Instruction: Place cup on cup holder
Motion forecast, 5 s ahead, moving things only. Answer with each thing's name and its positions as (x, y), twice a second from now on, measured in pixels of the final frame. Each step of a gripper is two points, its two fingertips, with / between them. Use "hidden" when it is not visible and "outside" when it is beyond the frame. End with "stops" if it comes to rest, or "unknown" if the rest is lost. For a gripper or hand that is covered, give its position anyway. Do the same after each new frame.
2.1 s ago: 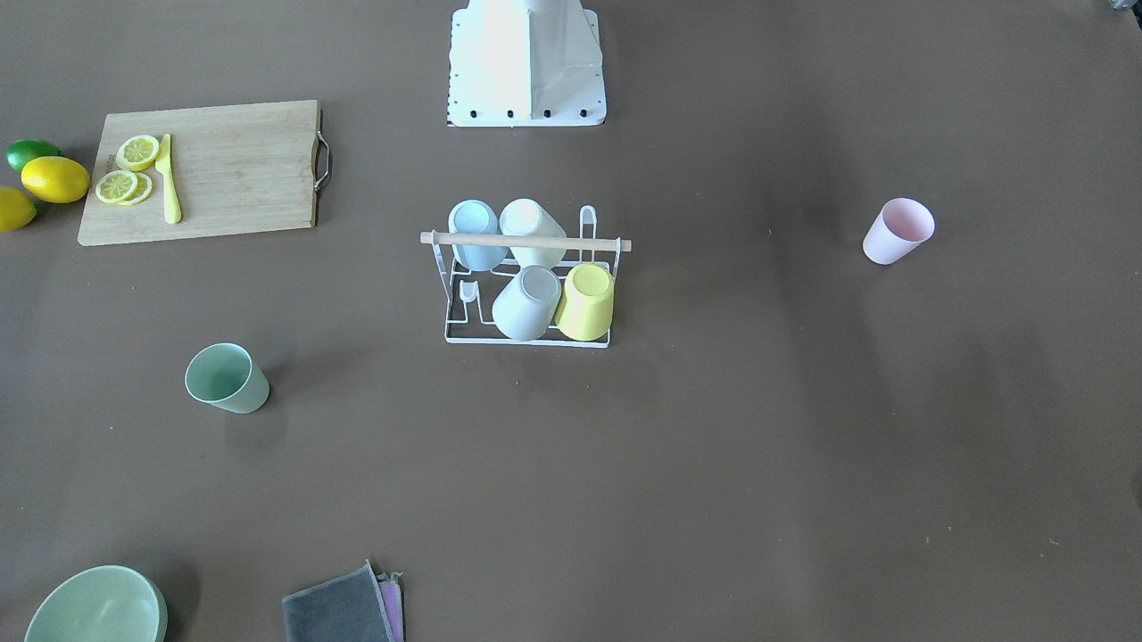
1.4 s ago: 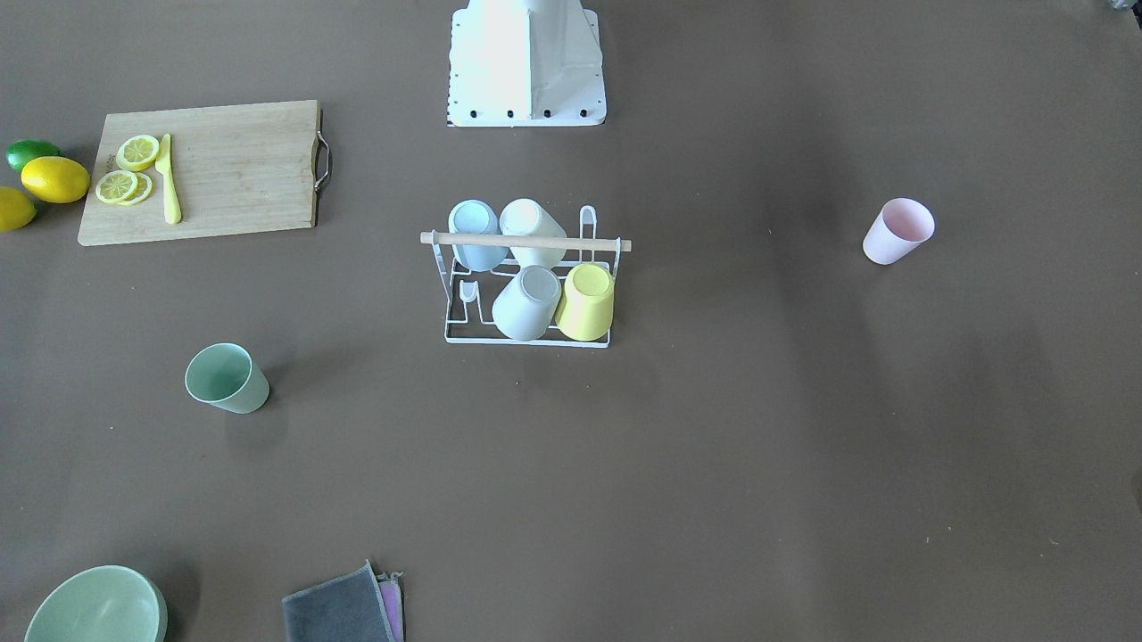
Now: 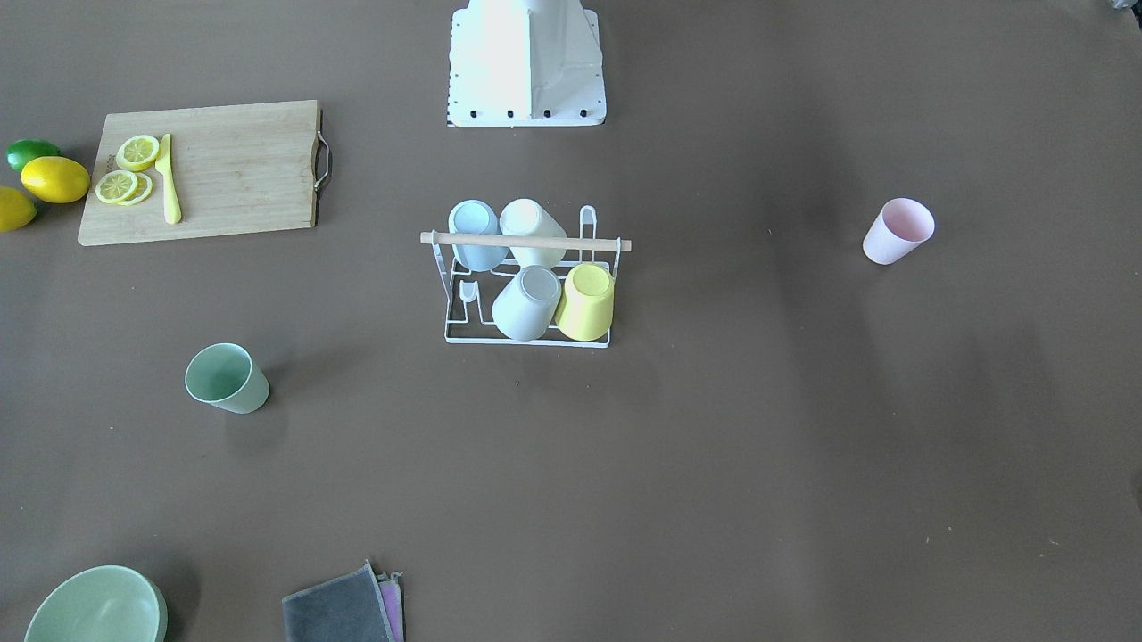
robot's left gripper: outside outside outside outside outside outside/(1124, 283) (1139, 272)/(1055, 276) (1074, 260)/(994, 264) (1037, 262)/(960, 262) (998, 281)/(929, 272) (967, 285)/(903, 275)
robot's right gripper: outside outside outside (20, 263)/outside (162, 281)/(74, 293) (203, 354)/(113, 376) (210, 424)/(119, 460) (217, 443)/(136, 489) (266, 421)/(197, 465) (275, 403)/(209, 444) (276, 393)/(211, 433)

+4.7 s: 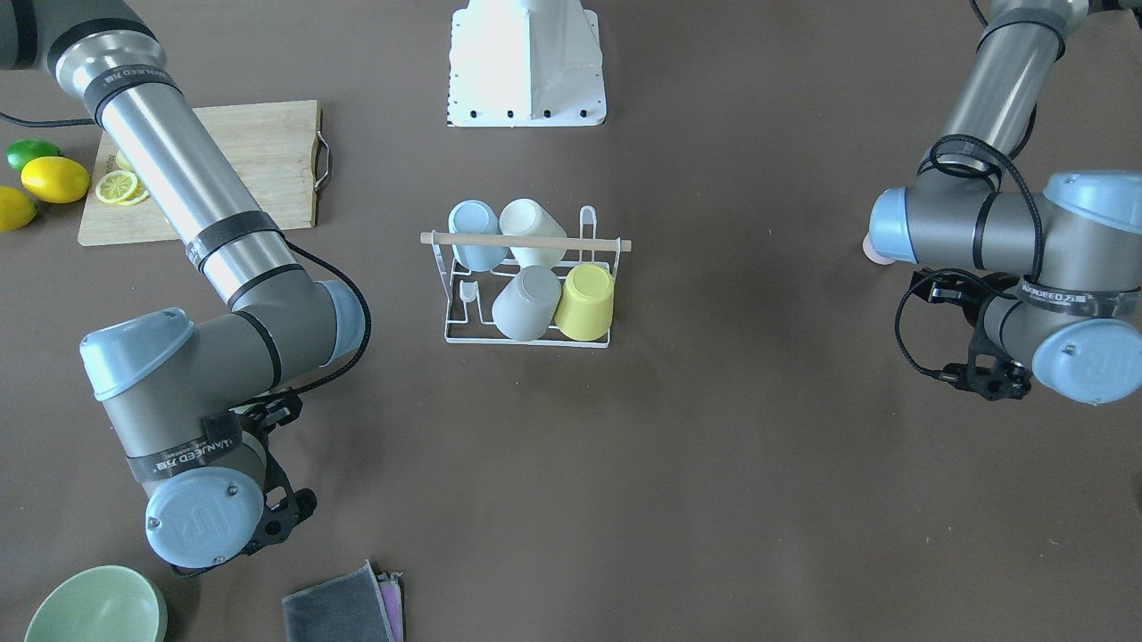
mint green cup: hidden hidden hidden hidden hidden hidden (219, 386) (238, 404) (257, 422) (274, 437) (283, 445)
robot's left gripper: (990, 283)/(923, 273) (955, 283)/(892, 273) (925, 260)/(865, 247) (918, 251)/(859, 232) (923, 255)/(865, 230) (930, 253)/(874, 226) (928, 246)/(874, 219) (934, 241)/(880, 215) (935, 239)/(882, 213) (932, 235)/(882, 211) (930, 229)/(889, 210)
robot's right gripper: (273, 401)/(207, 440) (279, 389)/(215, 429) (274, 380)/(214, 423) (274, 372)/(217, 416) (270, 361)/(215, 406) (262, 360)/(212, 402) (237, 366)/(196, 401) (247, 379)/(203, 418) (289, 411)/(238, 451) (310, 416)/(254, 455) (333, 460)/(275, 501)

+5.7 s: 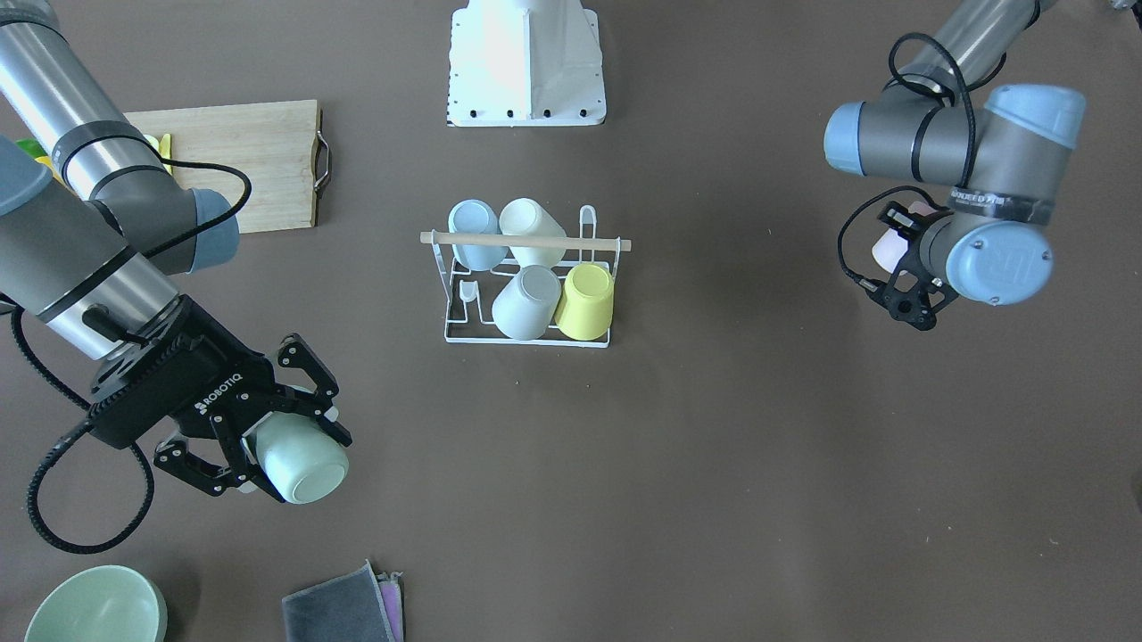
mint green cup: (298, 457) (336, 413) (382, 353) (430, 291) (456, 296) (482, 300) (481, 302) (474, 304) (468, 305) stops
pink cup: (905, 244) (843, 275) (823, 216) (807, 147) (732, 158) (656, 171) (626, 179) (609, 187) (592, 195) (584, 196) (583, 199)
robot's left gripper: (934, 245)/(895, 220) (875, 284)/(838, 253) (821, 203)/(786, 166) (820, 175)/(781, 135) (722, 195)/(678, 159) (666, 194)/(623, 158) (625, 211)/(584, 176) (611, 209)/(572, 174) (611, 218)/(571, 184) stops
robot's right gripper: (349, 447)/(293, 496) (382, 408)/(333, 457) (427, 334)/(389, 389) (468, 274)/(441, 331) (498, 305)/(467, 358) (520, 291)/(492, 341) (513, 277)/(488, 327) (510, 264)/(485, 314) (499, 246)/(467, 314) (481, 261)/(443, 332) (446, 269)/(390, 347)

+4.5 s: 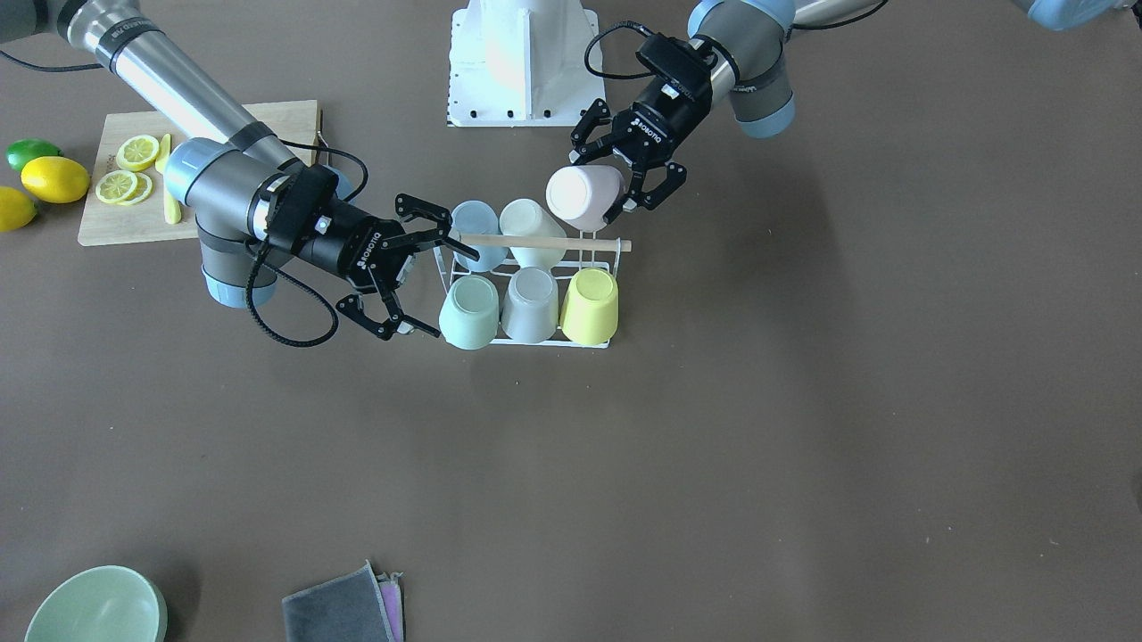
pink cup: (583, 196) (583, 199) (584, 202) (585, 205) (588, 228) stops
robot's left gripper: (603, 218)/(564, 184) (603, 221)/(565, 188) (601, 225)/(564, 192) (604, 227)/(566, 195) (613, 231)/(564, 190) (613, 223)/(561, 179) (631, 190)/(576, 144) (688, 234)/(626, 200) (762, 275)/(698, 252) (910, 283)/(846, 278) (1018, 270)/(965, 277)
robot's right gripper: (480, 262)/(442, 333) (444, 268)/(388, 347) (354, 252)/(273, 327) (295, 326)/(199, 380) (219, 340)/(124, 377) (108, 326)/(21, 346) (32, 309)/outside outside outside outside outside

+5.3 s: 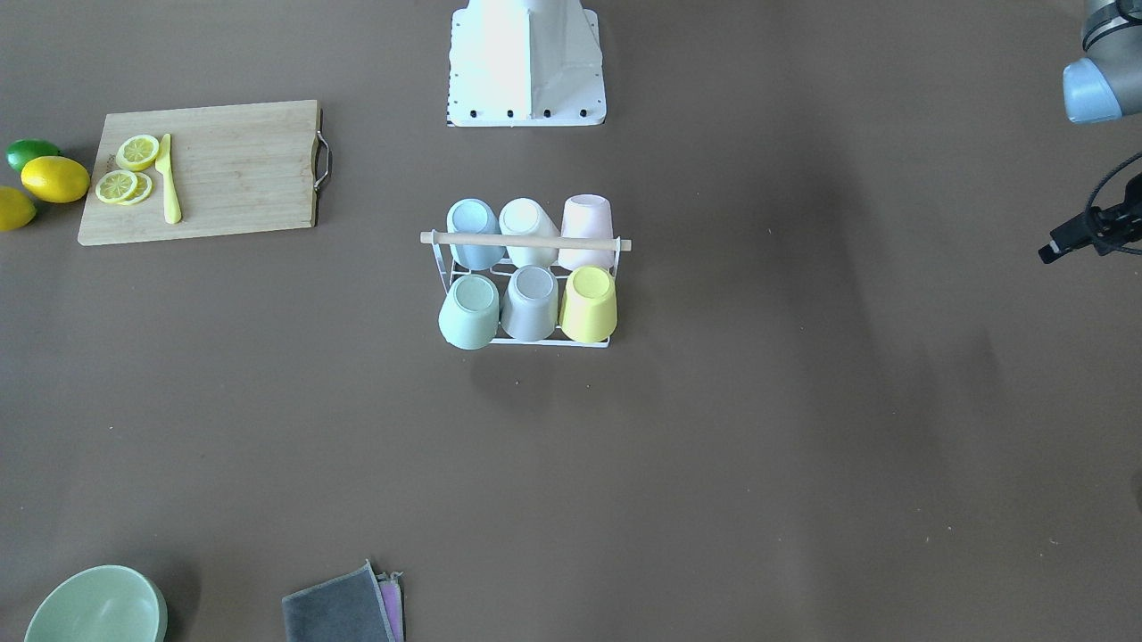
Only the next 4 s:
robot's left gripper: (1092, 252)/(1041, 258) outside/(1101, 238) outside/(1140, 215) outside/(1136, 209) outside/(1131, 195) stops

